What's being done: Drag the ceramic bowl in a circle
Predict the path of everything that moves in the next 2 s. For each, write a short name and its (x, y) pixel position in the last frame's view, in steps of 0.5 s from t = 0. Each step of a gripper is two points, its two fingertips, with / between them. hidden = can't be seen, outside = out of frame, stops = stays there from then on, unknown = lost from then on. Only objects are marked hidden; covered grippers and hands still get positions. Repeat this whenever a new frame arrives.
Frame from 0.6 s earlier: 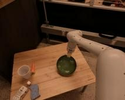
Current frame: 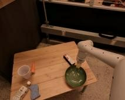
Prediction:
green ceramic bowl: (76, 76) (72, 85) (60, 86) (52, 83) (52, 75)
robot's right gripper: (77, 67)/(77, 66) (71, 73)/(71, 73) (56, 75)/(56, 75) (48, 73)/(48, 72) (51, 64)/(51, 63)

